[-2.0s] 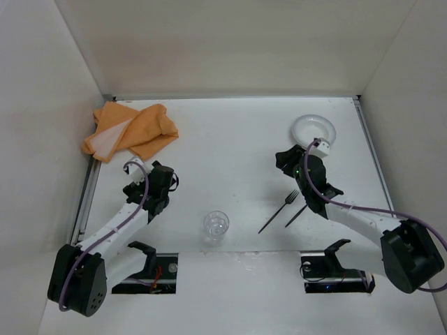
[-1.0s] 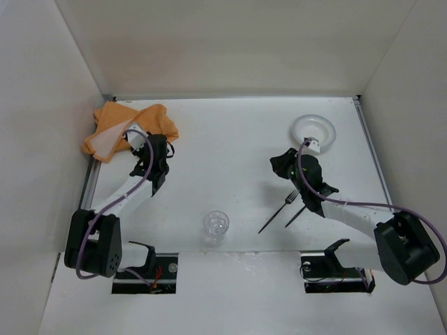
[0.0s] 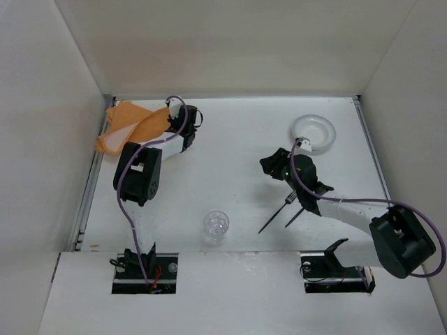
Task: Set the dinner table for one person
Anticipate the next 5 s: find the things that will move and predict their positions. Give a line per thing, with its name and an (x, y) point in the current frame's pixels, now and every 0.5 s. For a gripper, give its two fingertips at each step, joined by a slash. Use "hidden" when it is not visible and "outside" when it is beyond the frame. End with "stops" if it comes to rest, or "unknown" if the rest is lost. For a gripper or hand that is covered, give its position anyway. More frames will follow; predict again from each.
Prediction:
orange cloth placemat: (139, 128) (190, 131) (190, 131) (190, 131) (190, 131) (196, 131) (222, 138) (222, 148) (210, 138) (217, 85) (216, 148)
robot's left gripper: (183, 129)/(187, 127) (214, 148)/(226, 148) (178, 166)/(192, 159) (174, 175)/(186, 164) (182, 167)/(187, 161) (179, 164)/(181, 162) (174, 164)/(175, 163) (169, 172)/(171, 170) (157, 148)/(158, 146) (134, 98)/(135, 96) (155, 179)/(156, 177)
robot's right gripper: (261, 160)/(269, 162) (265, 156)/(273, 159) (248, 154)/(260, 158) (228, 131)/(239, 137) (224, 129)/(228, 132) (239, 121)/(239, 121) (275, 157)/(275, 157) (280, 169)/(280, 169) (259, 133)/(259, 133) (274, 85)/(274, 85) (260, 172)/(260, 172)

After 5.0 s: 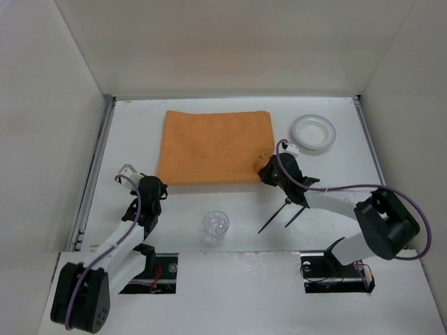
orange cloth placemat: (216, 148) (215, 157) (216, 157) (218, 156) (228, 150) (230, 154) stops
white plate: (314, 132) (314, 132) (314, 132) (314, 132) (314, 132) (314, 132) (314, 132) (314, 132) (313, 132) (312, 133) (289, 122)
robot's left gripper: (156, 180)/(157, 178) (148, 185)/(152, 180) (145, 189)/(155, 180) (153, 192)/(158, 187) (170, 181)/(173, 178) (167, 187)/(171, 183) (160, 179)/(167, 172) (167, 172)/(175, 166) stops
robot's right gripper: (260, 172)/(260, 172) (261, 187)/(269, 189) (266, 181)/(273, 184) (272, 180)/(272, 180) (285, 174)/(285, 174) (288, 177)/(288, 177) (287, 167)/(295, 172) (315, 143)/(322, 154) (320, 141)/(323, 151) (317, 141)/(317, 143) (311, 130)/(311, 131)

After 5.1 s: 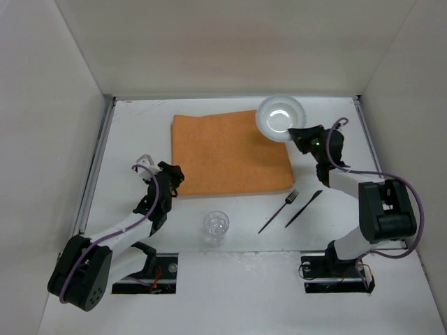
white plate: (281, 119) (226, 151) (228, 155) stops
clear plastic cup: (216, 225) (216, 225) (216, 225) (216, 225) (216, 225) (216, 225) (218, 215) (236, 172) (263, 118) (264, 121) (263, 122)
robot's left gripper: (169, 172)/(177, 166) (166, 171)/(174, 165) (167, 172)/(175, 166) (166, 172)/(174, 166) (170, 174)/(175, 170) (167, 172)/(174, 167) (167, 172)/(173, 167) (169, 172)/(175, 167) (174, 175)/(181, 170) (175, 175)/(182, 171) (182, 173)/(189, 170)
robot's right gripper: (289, 130)/(289, 131) (239, 157)/(240, 158) (239, 162)/(241, 164) (244, 170)/(251, 175) (226, 191)/(232, 188) (222, 220)/(230, 214) (223, 218)/(223, 218) (253, 135)/(253, 135) (276, 117)/(276, 117) (277, 120)/(277, 120) (273, 115)/(283, 117)

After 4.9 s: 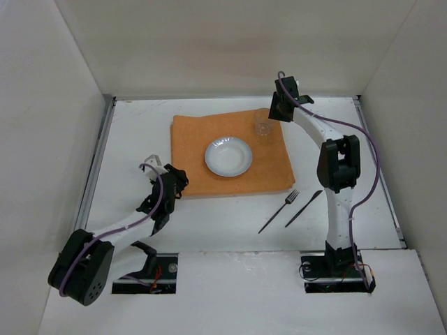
black fork: (279, 211) (279, 211) (279, 211) (279, 211) (279, 211) (278, 209) (237, 166) hidden hidden hidden (191, 161)
robot's left gripper: (176, 175)/(183, 171) (218, 171)/(226, 172) (265, 200)/(272, 206) (269, 208)/(275, 214) (273, 219)/(277, 224) (273, 217)/(275, 219) (244, 181)/(247, 182) (189, 166)/(191, 166) (191, 168)/(193, 168) (187, 162)/(198, 160) (267, 189)/(278, 196)
robot's right gripper: (273, 118)/(280, 119) (291, 113)/(293, 113) (304, 158)/(305, 158) (303, 157)/(305, 158) (302, 155)/(305, 157) (304, 154)/(308, 157) (310, 152)/(314, 155) (296, 157)/(300, 160) (291, 159)/(295, 161) (290, 156)/(298, 161) (320, 150)/(322, 152)

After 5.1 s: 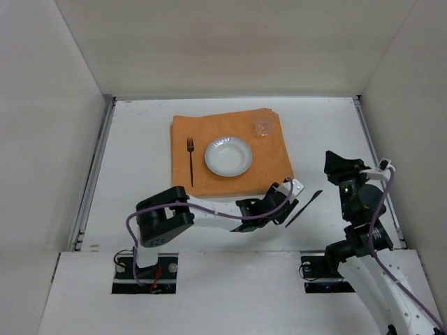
black knife: (304, 208) (304, 208) (304, 208) (302, 199) (299, 175) (275, 155) (268, 158) hidden hidden (264, 159) (264, 159)
robot's left gripper: (279, 199)/(288, 207) (297, 203)/(305, 212) (295, 210)/(302, 218) (298, 212)/(300, 214) (297, 189)/(300, 191) (273, 164)/(276, 164) (267, 165)/(269, 165) (264, 165)/(267, 165) (260, 169)/(272, 167) (248, 152)/(265, 150) (151, 175)/(164, 165)
robot's right gripper: (328, 150)/(332, 153) (329, 150)/(333, 154) (330, 151)/(334, 154) (330, 151)/(334, 154) (332, 150)/(336, 153) (313, 156)/(317, 159) (305, 164)/(309, 167) (304, 165)/(309, 168) (302, 163)/(310, 168) (307, 163)/(311, 166) (295, 161)/(301, 164)

